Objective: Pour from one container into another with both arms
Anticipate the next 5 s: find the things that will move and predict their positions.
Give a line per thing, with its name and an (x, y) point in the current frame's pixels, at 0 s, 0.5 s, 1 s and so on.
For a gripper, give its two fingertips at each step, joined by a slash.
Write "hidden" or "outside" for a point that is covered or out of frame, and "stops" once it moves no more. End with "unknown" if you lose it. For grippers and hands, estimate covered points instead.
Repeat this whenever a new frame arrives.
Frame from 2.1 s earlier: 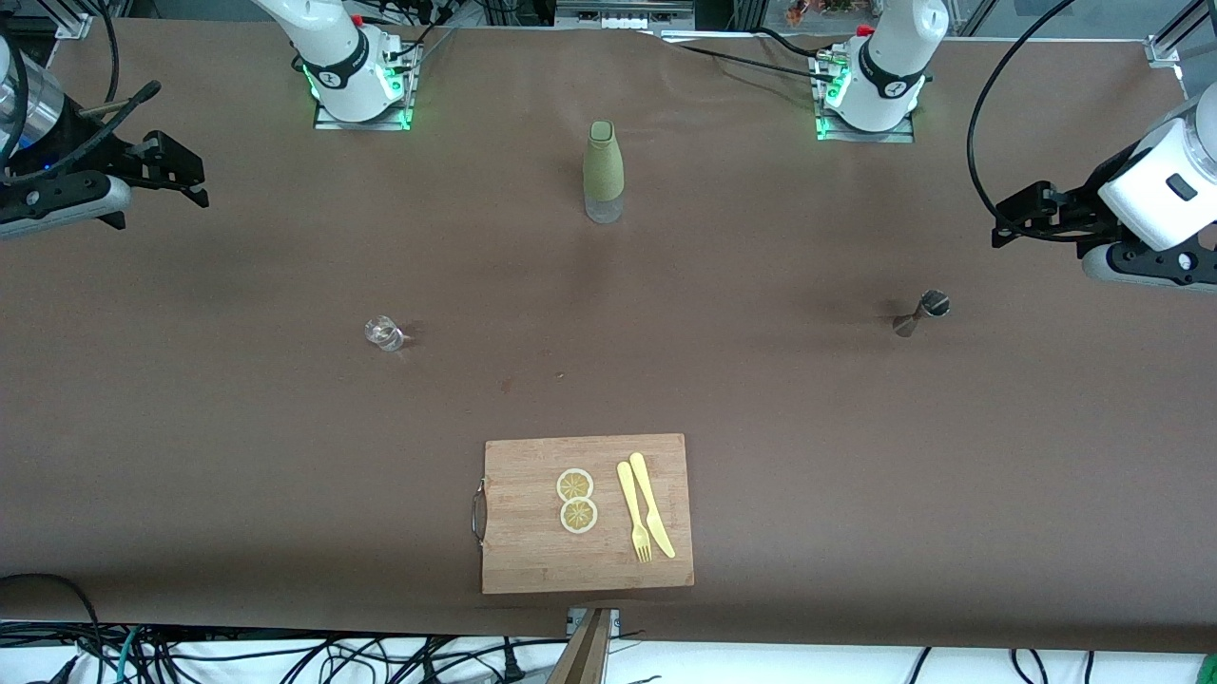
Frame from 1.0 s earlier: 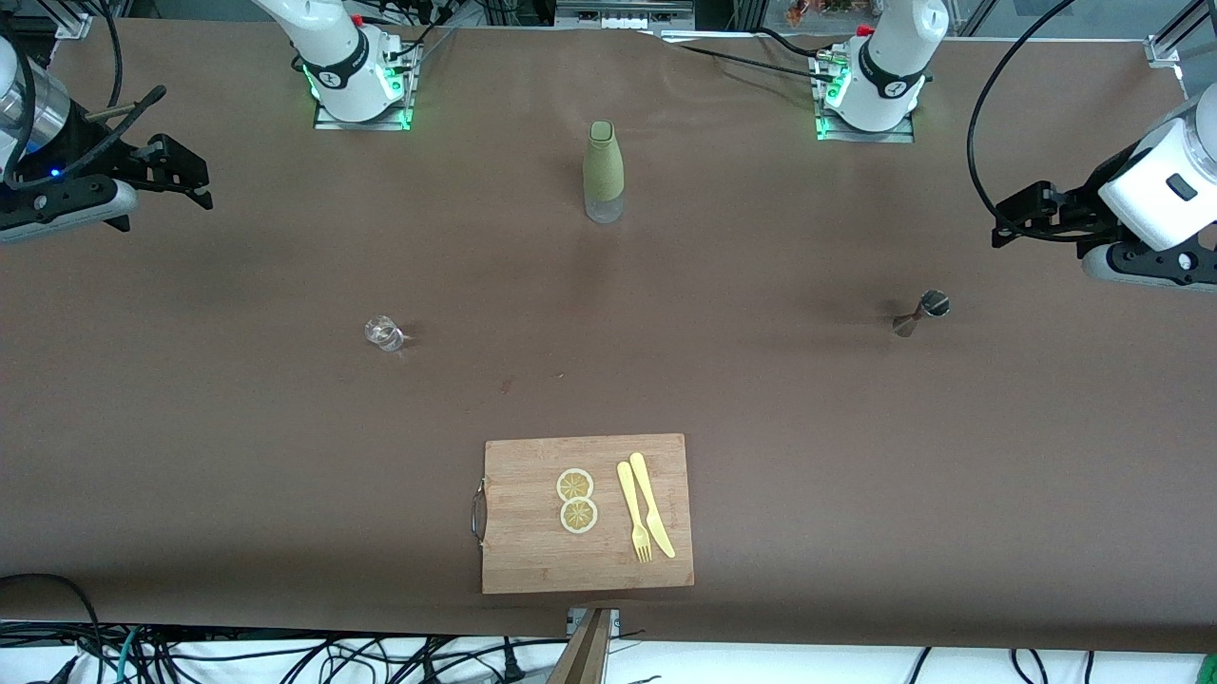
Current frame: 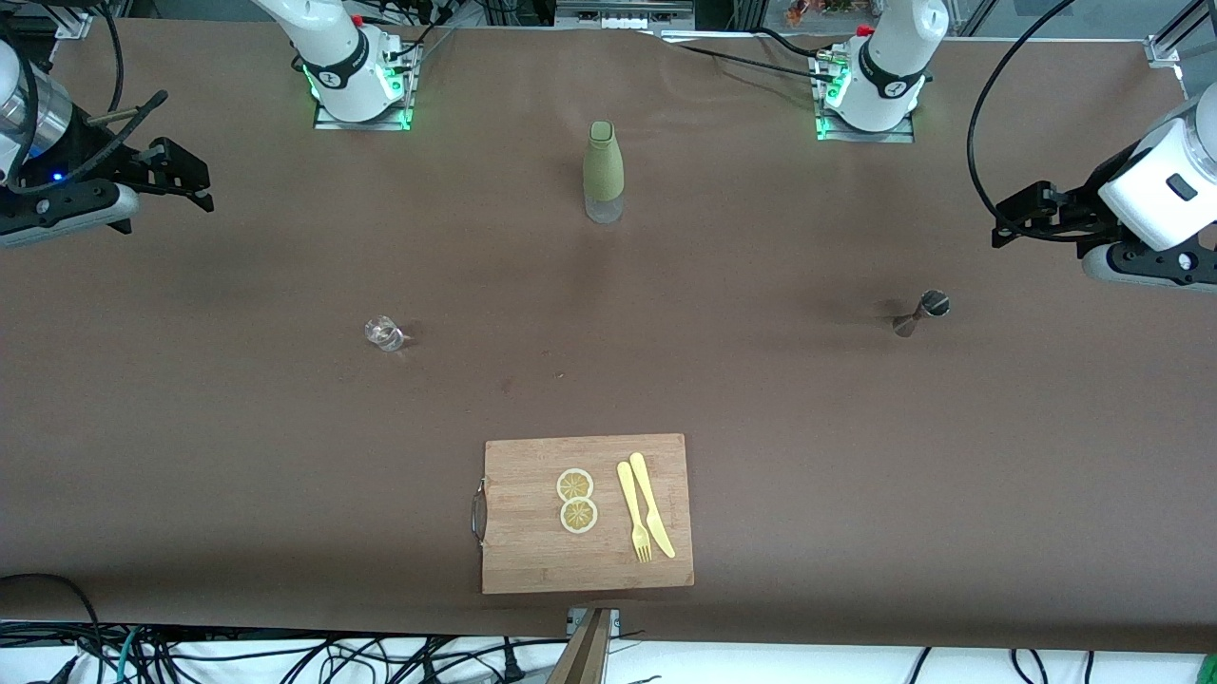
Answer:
robot's left gripper: (997, 242)/(1075, 251) (997, 242)/(1075, 251) (997, 242)/(1075, 251) (994, 241)/(1072, 251) (999, 242)/(1076, 251) (1033, 233)/(1107, 254) (1048, 228)/(1095, 270) (1061, 230)/(1079, 285) (1029, 241)/(1028, 297) (1003, 268)/(1003, 321) (972, 283)/(979, 332)
robot's right gripper: (130, 227)/(206, 207) (129, 227)/(205, 207) (130, 228)/(206, 208) (134, 232)/(208, 212) (136, 234)/(210, 214) (150, 247)/(222, 226) (172, 268)/(240, 245) (228, 281)/(278, 237) (236, 298)/(258, 237) (271, 323)/(273, 266) (325, 330)/(320, 280)

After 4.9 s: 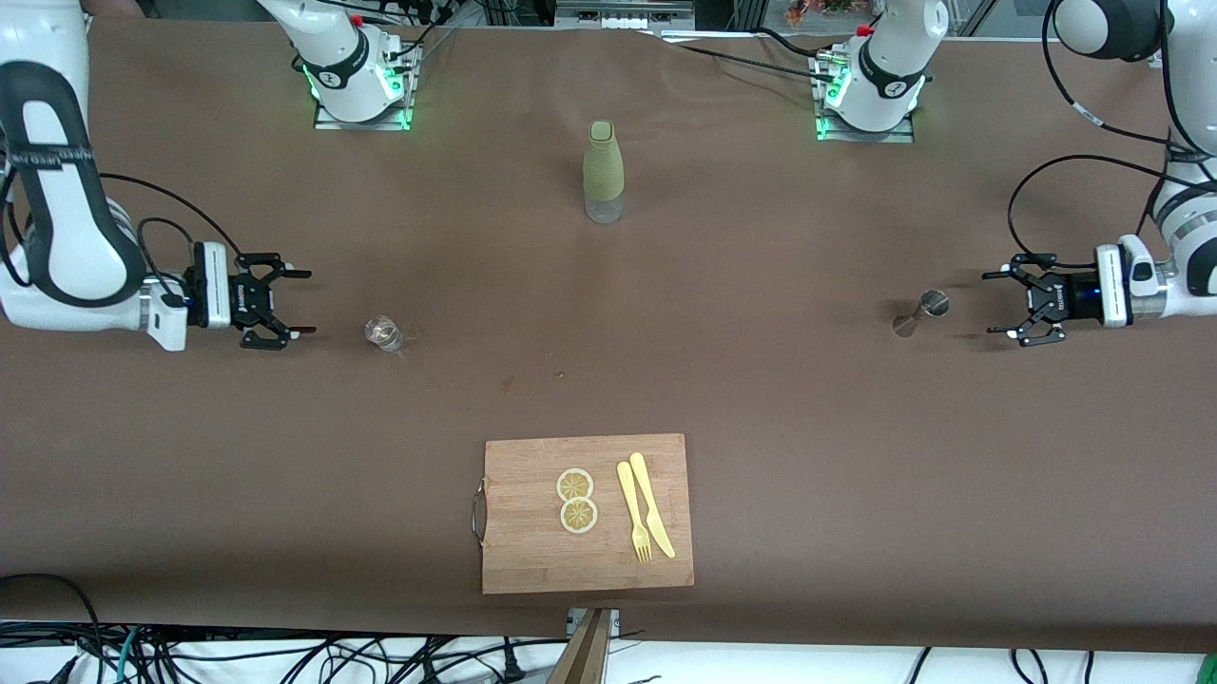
metal jigger: (922, 313) (922, 313) (922, 313) (922, 313) (922, 313) (922, 313) (920, 312) (912, 314) (869, 323) (783, 332) (697, 340)
robot's left gripper: (981, 282)/(986, 332) (952, 289)/(961, 336) (922, 294)/(930, 341) (914, 293)/(921, 339) (908, 293)/(913, 338) (905, 299)/(909, 333) (905, 312)/(906, 323) (898, 315)/(899, 326) (852, 323)/(852, 334) (768, 339)/(767, 350) (681, 340)/(680, 351)
robot's right gripper: (314, 328)/(310, 277) (351, 336)/(348, 290) (358, 352)/(358, 305) (373, 357)/(374, 310) (387, 358)/(388, 312) (393, 358)/(394, 313) (401, 354)/(402, 319) (406, 350)/(407, 320) (408, 344)/(409, 327) (409, 342)/(409, 332) (419, 345)/(419, 335)

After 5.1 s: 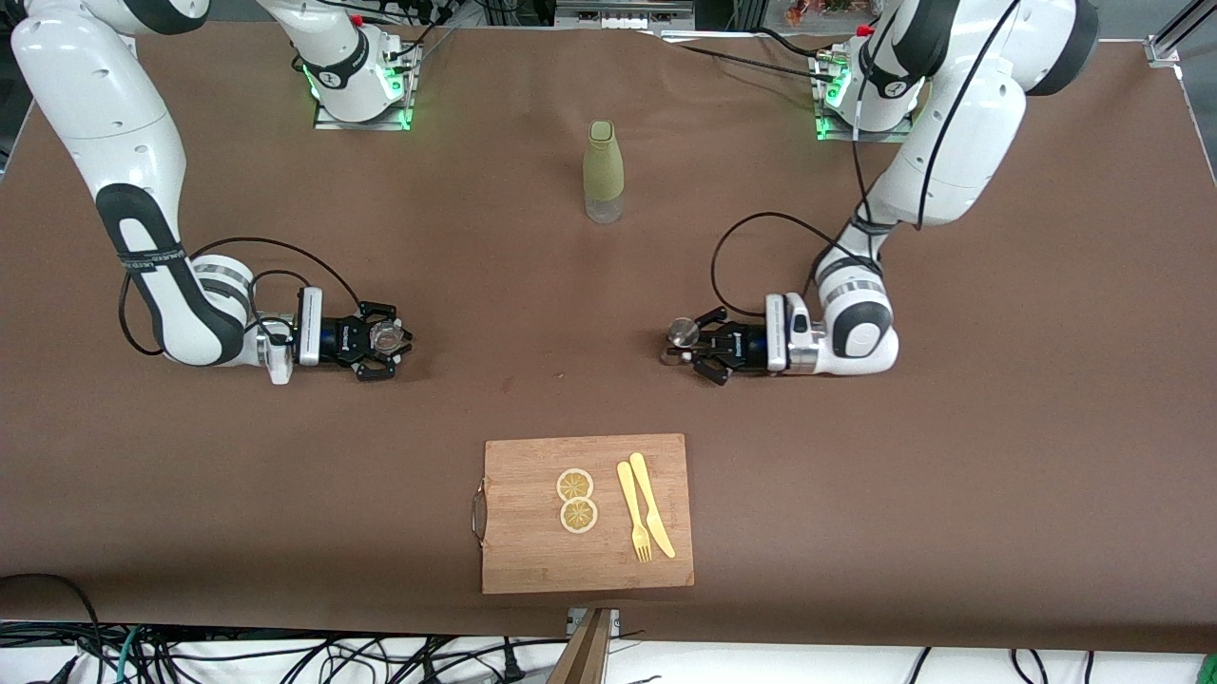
small clear glass: (390, 338) (397, 335) (430, 331) (469, 336) (490, 334) (489, 325) (489, 307) (492, 292) (496, 291) (501, 290) (511, 289)
metal jigger: (677, 342) (607, 328) (560, 314) (540, 323) (532, 329) stops
robot's left gripper: (664, 341)/(664, 353) (594, 327)/(595, 338) (552, 316)/(553, 327) (531, 326)/(532, 337) (523, 333)/(524, 344) stops
robot's right gripper: (418, 347)/(418, 337) (429, 345)/(429, 334) (463, 344)/(462, 332) (497, 349)/(498, 337) (515, 351)/(517, 338) (511, 344)/(513, 332) (511, 322)/(512, 309) (511, 305)/(512, 293) (511, 306)/(513, 294) (515, 305)/(518, 292) (525, 303)/(528, 290)

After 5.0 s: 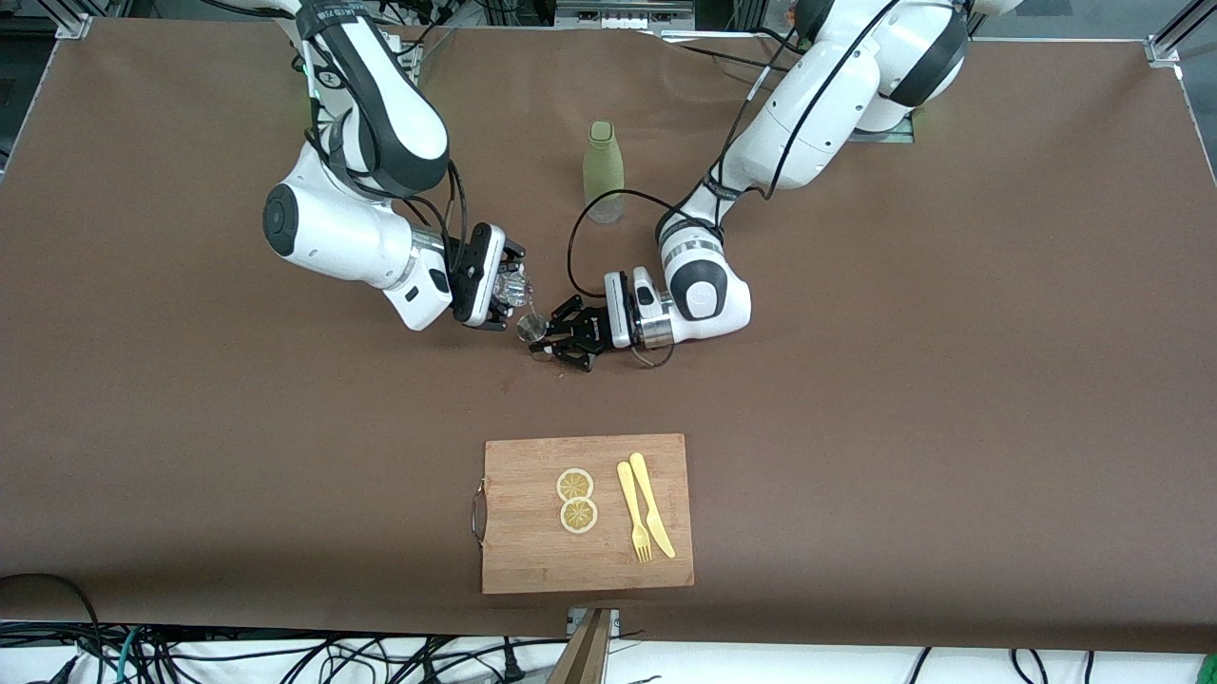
small clear glass: (512, 289) (513, 292) (473, 294) (417, 301) (369, 324) (362, 354) (357, 367) (362, 367) stops
metal jigger: (536, 336) (536, 336) (540, 341) (556, 349) (593, 355) (678, 350) (770, 336) (845, 315) (898, 302) (906, 307) (911, 309)
robot's left gripper: (528, 339)/(529, 350) (529, 339)/(530, 351) (530, 341)/(532, 352) (548, 356)/(549, 367) (583, 359)/(586, 370) (663, 355)/(665, 367) (775, 337)/(776, 348) (854, 303)/(854, 314) (883, 302)/(883, 313) (897, 308)/(897, 319) (896, 310)/(896, 320)
robot's right gripper: (526, 302)/(529, 290) (527, 306)/(530, 293) (498, 320)/(503, 306) (434, 329)/(441, 314) (400, 359)/(407, 344) (394, 383)/(399, 369) (388, 385)/(391, 372) (395, 378)/(398, 366) (399, 380)/(401, 367) (398, 381)/(401, 366) (379, 388)/(386, 352)

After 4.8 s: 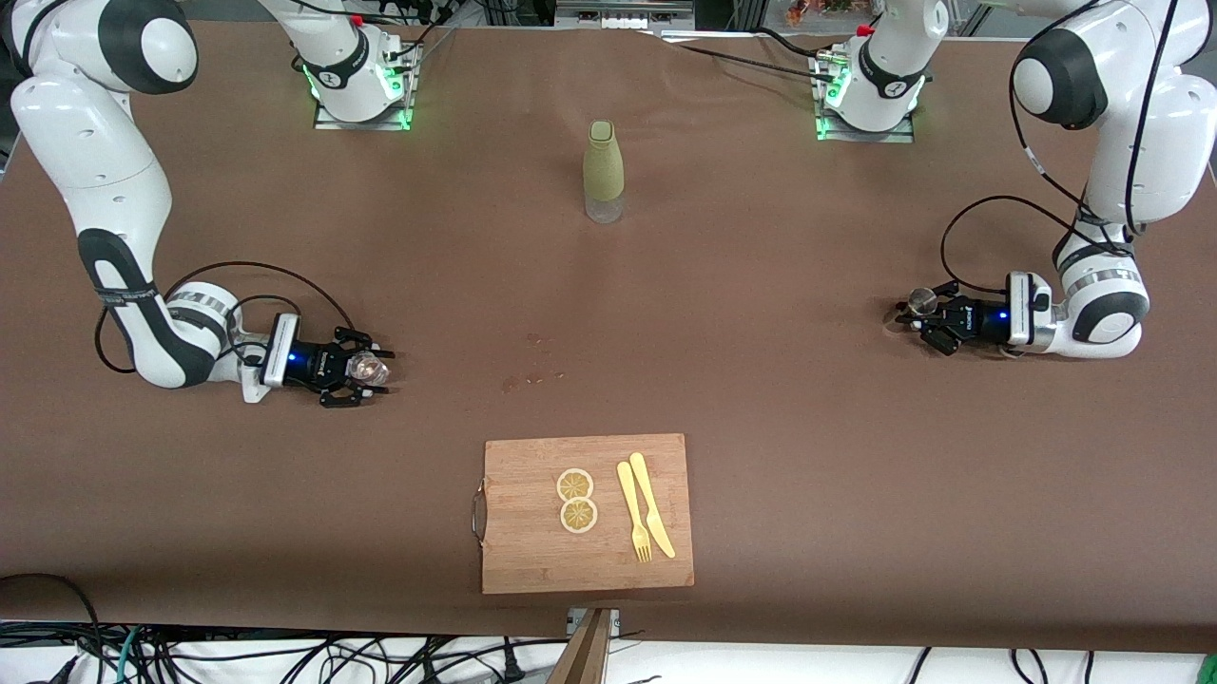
robot's left gripper: (896, 310)/(896, 320) (897, 308)/(897, 325) (928, 293)/(924, 338) (965, 294)/(956, 341) (998, 299)/(994, 341) (1039, 290)/(1047, 326) (1079, 240)/(1106, 280) (1103, 235)/(1147, 282) (1098, 251)/(1167, 278) (1093, 259)/(1167, 269) (1084, 259)/(1158, 268)
robot's right gripper: (388, 388)/(394, 356) (358, 385)/(363, 347) (293, 388)/(294, 347) (238, 370)/(246, 322) (208, 334)/(231, 284) (180, 295)/(229, 248) (183, 269)/(243, 231) (185, 255)/(248, 222) (171, 255)/(236, 223) stops

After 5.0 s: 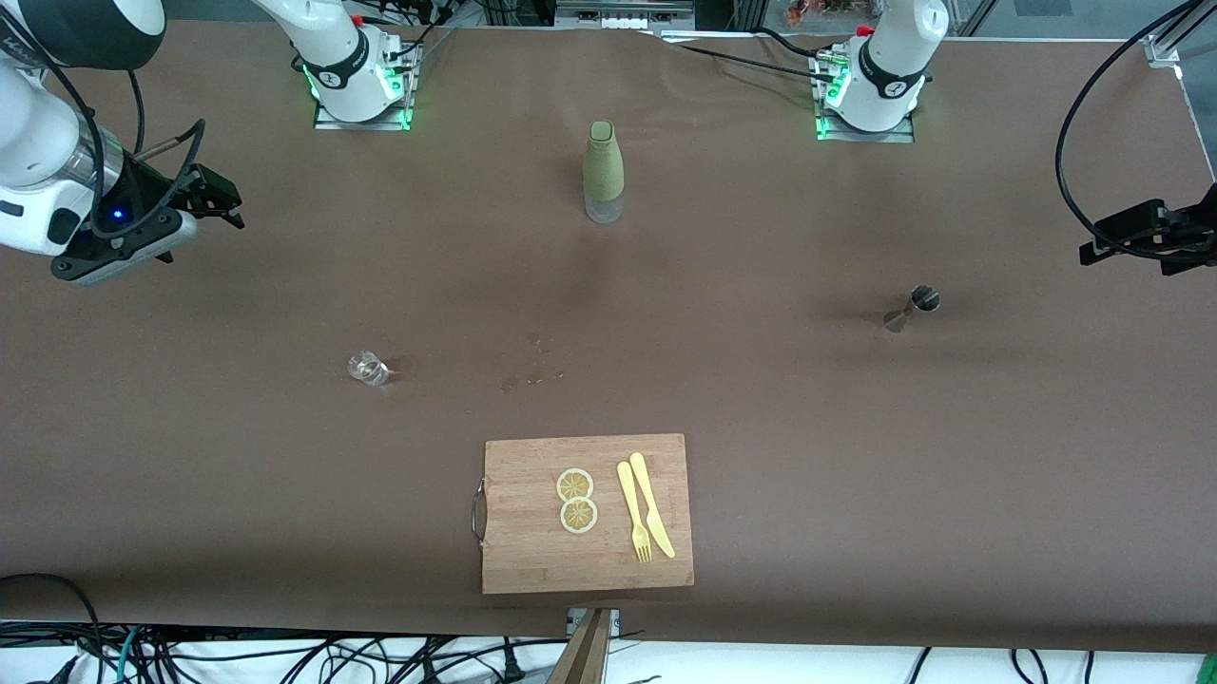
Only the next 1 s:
robot's left gripper: (1083, 259)/(1157, 268) (1042, 255)/(1120, 268) (1037, 244)/(1117, 250)

